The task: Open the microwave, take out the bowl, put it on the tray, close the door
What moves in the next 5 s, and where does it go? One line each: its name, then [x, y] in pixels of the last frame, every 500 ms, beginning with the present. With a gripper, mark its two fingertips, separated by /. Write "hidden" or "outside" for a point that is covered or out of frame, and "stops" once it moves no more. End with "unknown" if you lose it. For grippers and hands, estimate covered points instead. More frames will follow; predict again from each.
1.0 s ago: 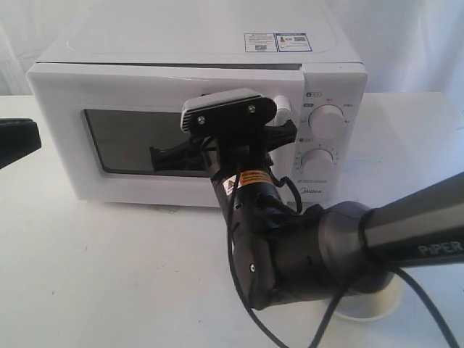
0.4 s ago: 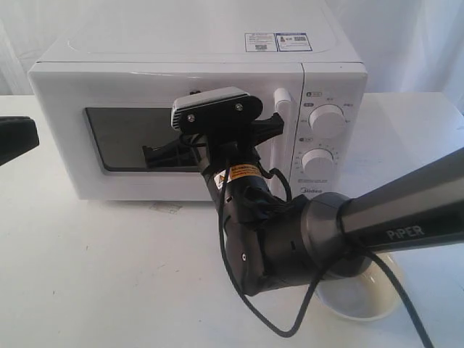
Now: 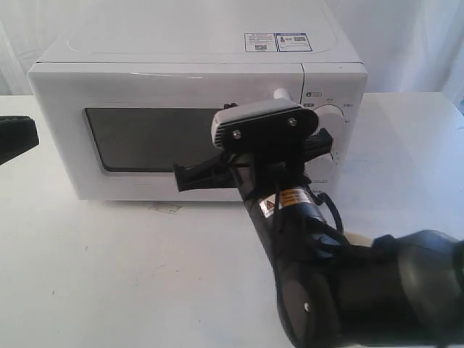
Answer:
robot's right gripper: [233, 113]/[233, 113] [268, 128]/[268, 128] [269, 128]/[269, 128] [269, 128]/[269, 128] [269, 128]/[269, 128] [269, 128]/[269, 128] [269, 128]/[269, 128] [269, 128]/[269, 128] [272, 129]/[272, 129] [275, 132]/[275, 132] [420, 152]/[420, 152]

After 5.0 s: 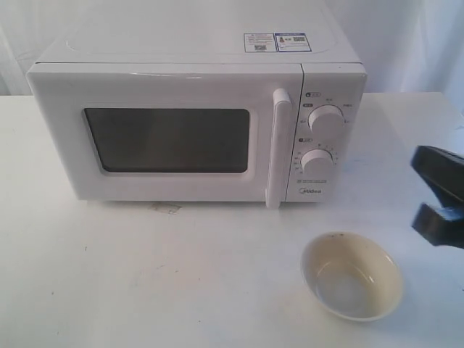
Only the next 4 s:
robot's right gripper: [420, 152]/[420, 152] outside outside outside outside outside outside stops

